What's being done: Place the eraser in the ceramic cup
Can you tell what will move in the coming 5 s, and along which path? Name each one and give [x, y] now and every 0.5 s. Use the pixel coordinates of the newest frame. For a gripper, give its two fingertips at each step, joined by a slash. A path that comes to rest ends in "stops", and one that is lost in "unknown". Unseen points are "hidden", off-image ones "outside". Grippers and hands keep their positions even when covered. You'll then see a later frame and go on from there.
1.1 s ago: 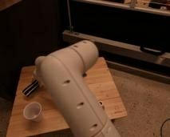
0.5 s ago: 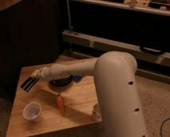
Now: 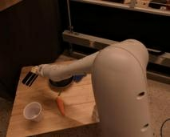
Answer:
black and white striped eraser: [31, 77] [38, 77] [45, 78] [44, 76] [40, 80] [37, 85] [34, 91] [30, 94] [28, 96] [26, 98] [24, 100]
robot's right gripper: [37, 72]/[32, 71] [46, 77]/[43, 77] [48, 75]/[44, 75] [46, 72]/[42, 74] [41, 77]/[38, 80] [38, 82]/[35, 86] [35, 88]/[31, 92] [30, 90]/[27, 95] [28, 93]/[25, 98] [25, 95]/[21, 99] [24, 97]/[20, 101]

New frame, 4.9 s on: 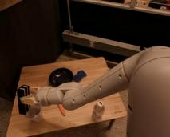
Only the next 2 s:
black and white striped eraser: [24, 100] [25, 101] [27, 101] [28, 100] [33, 102]
robot's right gripper: [24, 96]/[20, 101] [25, 98]/[22, 102] [29, 95]/[21, 103] [36, 90]/[20, 106] [37, 90]/[22, 106]

